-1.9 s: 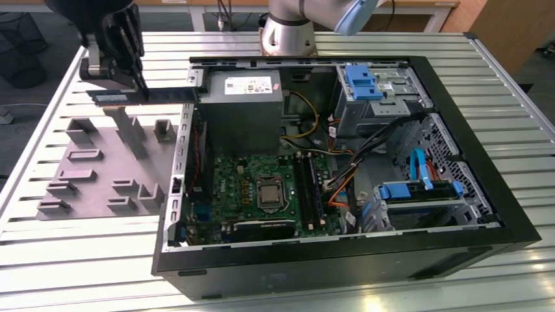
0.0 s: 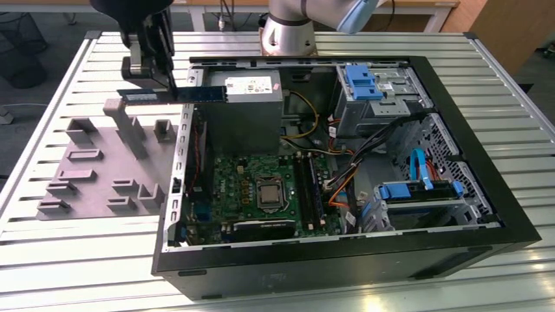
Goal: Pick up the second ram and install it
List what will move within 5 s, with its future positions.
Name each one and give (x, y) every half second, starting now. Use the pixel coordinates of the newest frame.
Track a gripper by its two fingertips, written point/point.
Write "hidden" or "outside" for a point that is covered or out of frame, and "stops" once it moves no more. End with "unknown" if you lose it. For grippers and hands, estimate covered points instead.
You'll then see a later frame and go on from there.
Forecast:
blue RAM stick: (173, 95) (176, 95) (179, 95) (181, 95) (184, 95) (190, 95) (197, 95) (204, 94) (211, 94) (218, 94) (225, 94)
gripper: (171, 110)/(170, 112) (178, 110)/(178, 112) (180, 110)/(179, 112) (180, 110)/(180, 112) (181, 110)/(181, 112) (187, 109)/(186, 112) (193, 109)/(193, 112) (199, 109)/(199, 111) (205, 109)/(205, 111) (212, 109)/(212, 111) (222, 108)/(222, 111)

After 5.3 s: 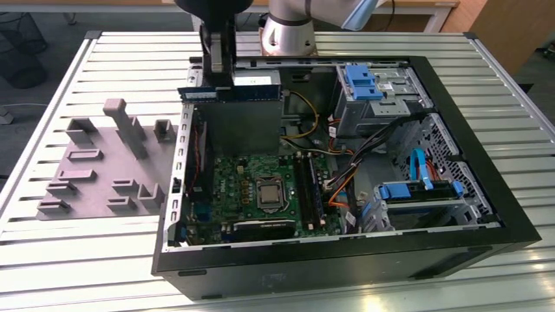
blue RAM stick: (230, 94) (235, 94) (238, 94) (239, 94) (239, 94) (244, 93) (253, 93) (261, 93) (269, 93) (280, 93) (293, 93)
gripper: (226, 108)/(226, 110) (232, 108)/(232, 110) (235, 108)/(235, 110) (235, 108)/(235, 110) (235, 108)/(235, 110) (239, 108)/(239, 110) (250, 107)/(250, 110) (259, 107)/(259, 109) (266, 107)/(266, 109) (271, 107)/(271, 109) (284, 106)/(284, 109)

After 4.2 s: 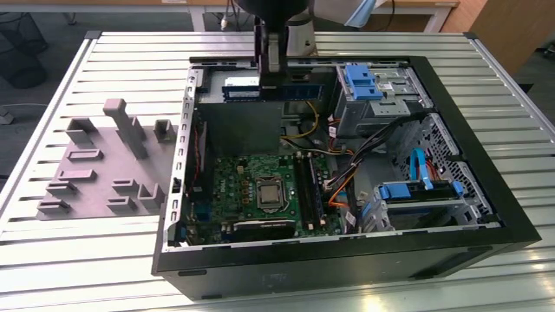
blue RAM stick: (272, 93) (285, 93) (298, 93) (310, 93) (315, 93) stops
gripper: (267, 107)/(267, 109) (276, 107)/(277, 109) (289, 106)/(289, 109) (301, 106)/(301, 108) (307, 106)/(307, 108) stops

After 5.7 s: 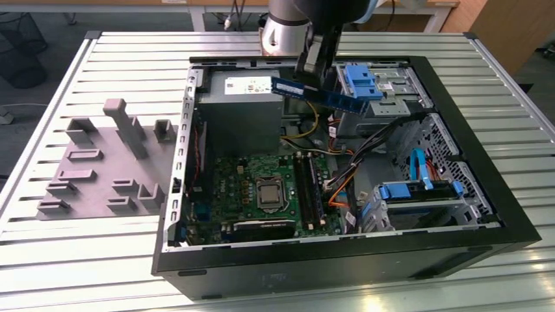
blue RAM stick: (319, 95) (319, 96) (319, 98) (319, 100) (319, 102) (319, 104) (319, 106) (318, 108) (318, 109) stops

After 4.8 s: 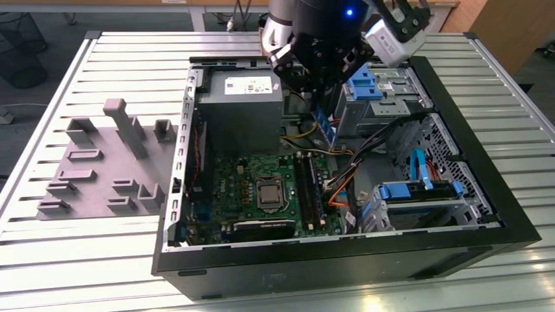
blue RAM stick: (317, 112) (316, 113) (315, 116) (315, 119) (314, 124) (314, 131) (313, 138) (312, 145) (312, 148) stops
gripper: (313, 117)/(310, 118) (313, 118)/(311, 119) (313, 120)/(311, 120) (313, 123)/(311, 124) (313, 128)/(310, 128) (312, 133)/(309, 133) (311, 137)/(308, 137) (310, 141)/(307, 141) stops

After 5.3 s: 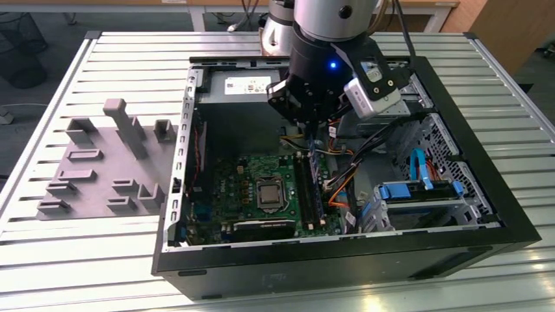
blue RAM stick: (311, 149) (311, 153) (311, 158) (311, 162) (311, 166) (310, 170) (310, 173) (310, 177) (310, 179) (310, 181) (310, 185)
gripper: (309, 144)/(307, 144) (309, 148)/(306, 148) (309, 152)/(306, 152) (309, 156)/(306, 156) (308, 157)/(306, 157) (308, 157)/(306, 157) (308, 162)/(305, 162) (308, 166)/(305, 167) (307, 167)/(305, 168) (307, 168)/(305, 169) (307, 172)/(304, 172)

